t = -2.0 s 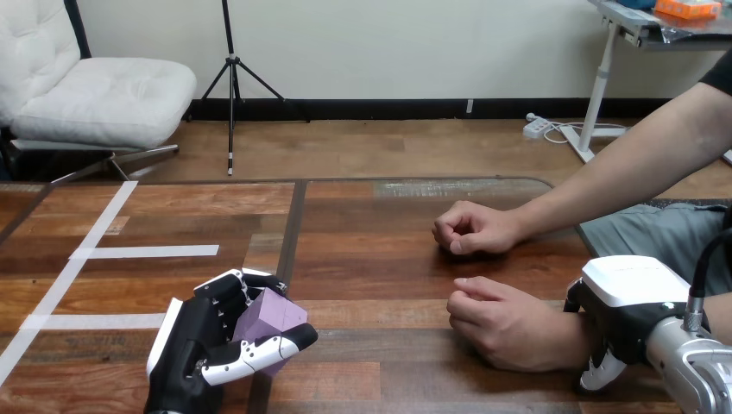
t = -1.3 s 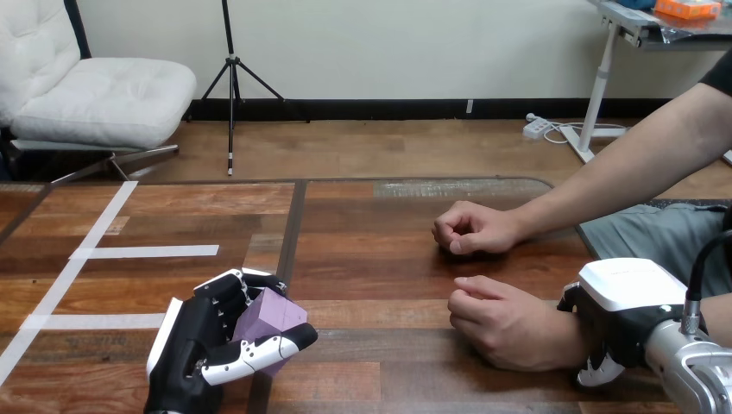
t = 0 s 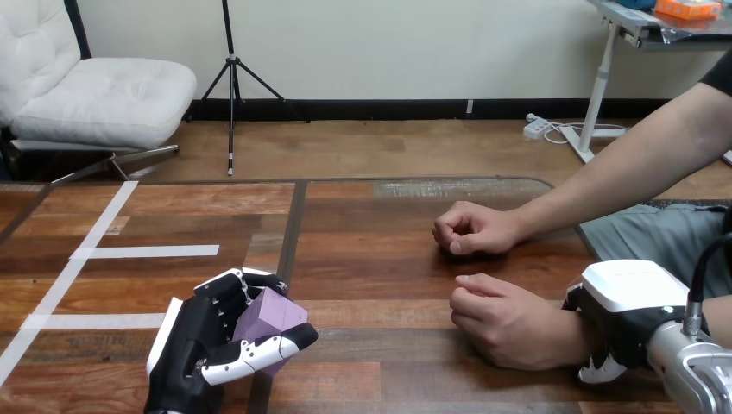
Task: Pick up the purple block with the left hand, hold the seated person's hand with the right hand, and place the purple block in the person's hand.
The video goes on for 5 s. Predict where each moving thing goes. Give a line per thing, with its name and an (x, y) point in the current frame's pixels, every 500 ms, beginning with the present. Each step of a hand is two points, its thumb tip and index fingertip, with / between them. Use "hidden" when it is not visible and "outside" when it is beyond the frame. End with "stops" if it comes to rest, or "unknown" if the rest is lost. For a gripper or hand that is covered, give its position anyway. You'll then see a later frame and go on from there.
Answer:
purple block: (269, 330) (269, 328) (270, 326) (270, 324) (275, 316) (285, 309) (294, 307) (296, 301) stops
left robot hand: (313, 334)/(285, 289) (314, 332)/(285, 287) (314, 329)/(285, 285) (315, 327)/(285, 282) (320, 321)/(290, 274) (331, 313)/(301, 266) (340, 311)/(310, 264) (342, 305)/(312, 258) stops

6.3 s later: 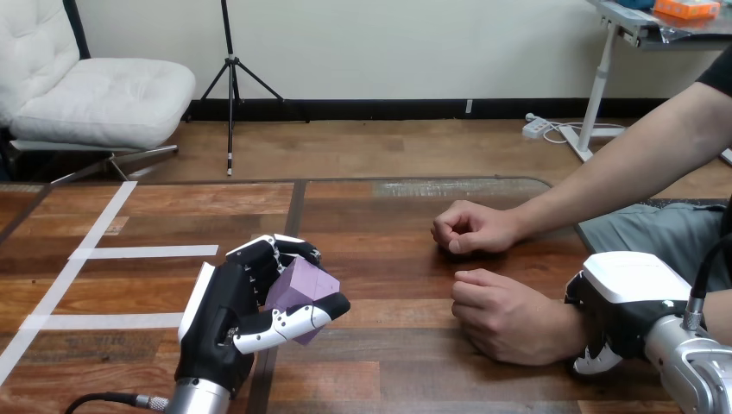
purple block: (302, 298) (300, 293) (298, 288) (295, 277) (293, 263) (293, 258) (294, 259) (296, 260) (300, 261) (306, 262) (313, 263)
left robot hand: (347, 303)/(318, 256) (345, 295)/(315, 251) (343, 287)/(312, 247) (340, 273)/(307, 235) (337, 256)/(304, 220) (338, 250)/(304, 216) (340, 252)/(305, 217) (342, 254)/(308, 219) (347, 256)/(313, 220) (353, 258)/(319, 221) (361, 261)/(327, 223)
human hand on the left: (455, 276)/(459, 305) (455, 276)/(459, 305) (455, 276)/(459, 305) (455, 276)/(459, 305) (455, 276)/(459, 305) (455, 276)/(459, 305) (455, 276)/(459, 305) (455, 276)/(459, 306) (454, 277)/(457, 307) (452, 278)/(451, 304) (450, 278)/(443, 296)

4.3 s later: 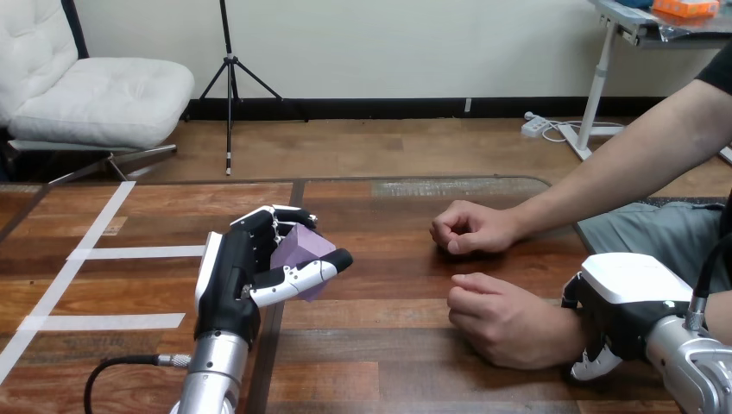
purple block: (303, 262) (310, 263) (314, 263) (316, 264) (316, 265) (318, 265) (319, 266) (321, 266) stops
left robot hand: (350, 257)/(316, 221) (358, 260)/(324, 222) (362, 261)/(328, 223) (364, 262)/(329, 224) (365, 263)/(331, 224) (366, 263)/(332, 224) (367, 263)/(333, 224) (369, 264)/(335, 224) stops
right robot hand: (571, 373)/(564, 317) (569, 374)/(562, 317) (567, 372)/(559, 316) (565, 369)/(556, 315) (563, 368)/(553, 313) (559, 364)/(549, 309) (553, 358)/(544, 303) (543, 346)/(536, 292) (534, 336)/(528, 281) (531, 335)/(525, 280) (528, 334)/(523, 279)
human hand on the left: (453, 278)/(454, 308) (451, 278)/(446, 299) (448, 276)/(433, 301) (446, 273)/(417, 308) (443, 275)/(413, 311) (441, 276)/(407, 317) (439, 276)/(399, 324) (433, 277)/(387, 331) (422, 273)/(374, 334) (421, 270)/(367, 334) (423, 276)/(366, 334)

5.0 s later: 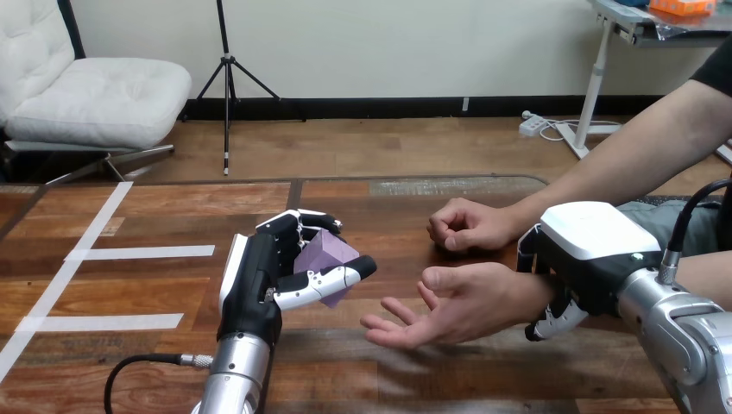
purple block: (326, 268) (332, 268) (340, 264) (346, 261) (354, 262) (356, 263) (359, 263) (361, 263) (361, 262) stops
left robot hand: (374, 264)/(340, 226) (380, 265)/(345, 226) (387, 262)/(354, 223) (394, 258)/(361, 219) (401, 260)/(368, 220) (403, 261)/(370, 222) (406, 261)/(373, 222) (408, 260)/(374, 221) (408, 259)/(374, 220) (411, 258)/(376, 219) (415, 257)/(380, 219)
right robot hand: (528, 334)/(523, 279) (527, 329)/(520, 275) (519, 323)/(514, 269) (514, 317)/(509, 262) (506, 310)/(500, 256) (496, 304)/(489, 251) (487, 292)/(480, 242) (481, 284)/(473, 236) (476, 282)/(468, 233) stops
human hand on the left: (423, 276)/(366, 334) (423, 273)/(364, 329) (423, 261)/(359, 321) (418, 235)/(352, 314) (402, 219)/(345, 310) (385, 219)/(338, 310) (372, 213)/(334, 305) (361, 214)/(333, 301) (352, 220)/(335, 297) (350, 222)/(339, 297) (354, 222)/(344, 297)

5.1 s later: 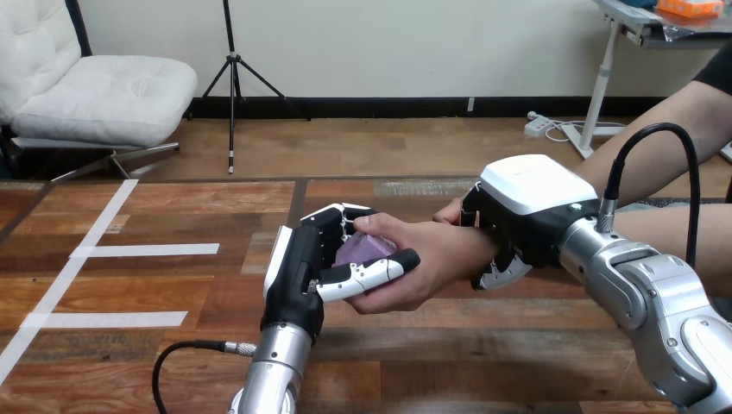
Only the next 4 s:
purple block: (367, 261) (370, 259) (371, 257) (372, 257) (373, 256) (373, 256) (374, 256) (375, 254) (373, 245)
left robot hand: (416, 257)/(381, 218) (420, 255)/(383, 217) (423, 253)/(384, 208) (426, 250)/(384, 194) (430, 248)/(383, 180) (431, 247)/(376, 172) (428, 245)/(375, 171) (424, 241)/(375, 166) (412, 229)/(373, 146)
right robot hand: (475, 284)/(467, 233) (476, 284)/(468, 233) (478, 284)/(465, 227) (479, 285)/(459, 217) (481, 287)/(452, 208) (482, 289)/(446, 199) (484, 292)/(446, 196) (484, 294)/(450, 190) (480, 295)/(463, 182)
human hand on the left: (355, 222)/(345, 297) (358, 219)/(350, 295) (360, 218)/(353, 294) (363, 218)/(355, 294) (365, 218)/(357, 294) (366, 219)/(358, 294) (366, 219)/(358, 295) (366, 216)/(356, 292) (365, 205)/(350, 284)

